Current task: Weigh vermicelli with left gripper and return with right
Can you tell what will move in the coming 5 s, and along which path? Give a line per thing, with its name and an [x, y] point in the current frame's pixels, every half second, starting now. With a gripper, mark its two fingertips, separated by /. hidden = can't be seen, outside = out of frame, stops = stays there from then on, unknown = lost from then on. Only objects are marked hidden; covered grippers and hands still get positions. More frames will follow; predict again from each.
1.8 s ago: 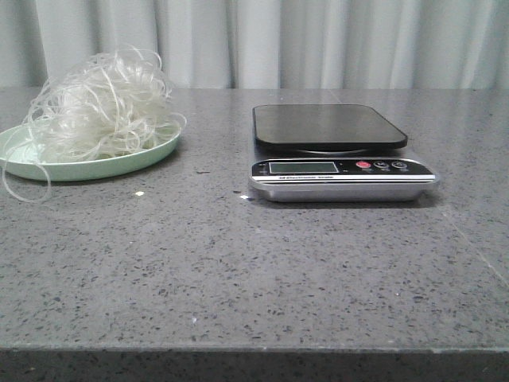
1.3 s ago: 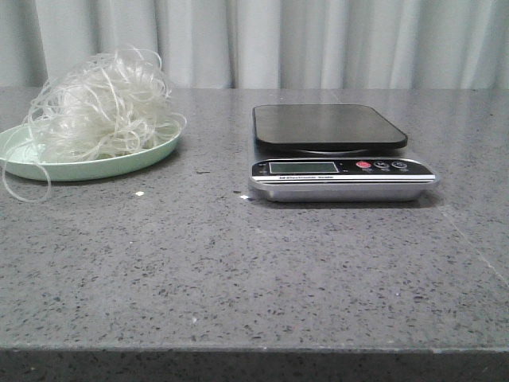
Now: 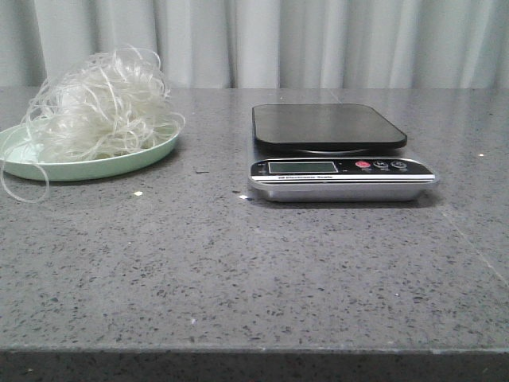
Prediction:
white vermicelli bundle: [105, 110] [105, 110] [105, 110] [105, 110] [105, 111] [104, 98] [102, 78] [274, 4] [333, 72] [335, 82] [336, 90]
left gripper: outside outside outside outside [75, 103]/[125, 120] [92, 89]/[115, 99] [91, 53]/[115, 63] outside [331, 40]/[352, 50] [316, 48]/[358, 66] [304, 54]/[363, 80]

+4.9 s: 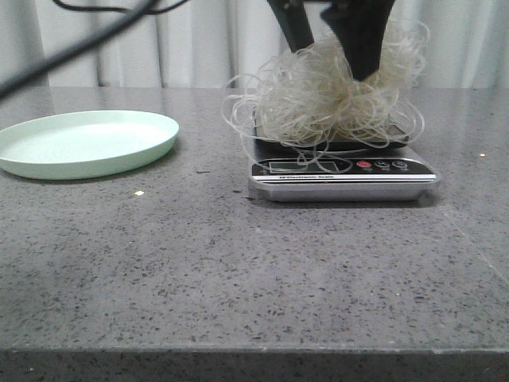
white vermicelli bundle: [336, 90] [338, 89] [340, 88] [340, 88] [340, 88] [340, 88] [338, 89] [327, 96] [319, 80] [236, 34] [118, 53]
right gripper: outside outside outside outside outside outside [372, 18]/[434, 52] [334, 65]/[395, 92] [342, 60]/[393, 80] outside outside

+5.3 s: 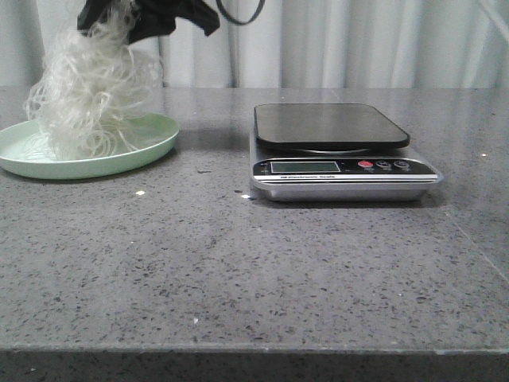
white vermicelli bundle: [94, 91] [99, 96] [104, 102] [110, 106] [115, 108] stops
right gripper: [81, 29]/[125, 40] [78, 18]/[125, 32] [75, 8]/[126, 23] [73, 0]/[126, 17] outside outside outside outside outside outside outside

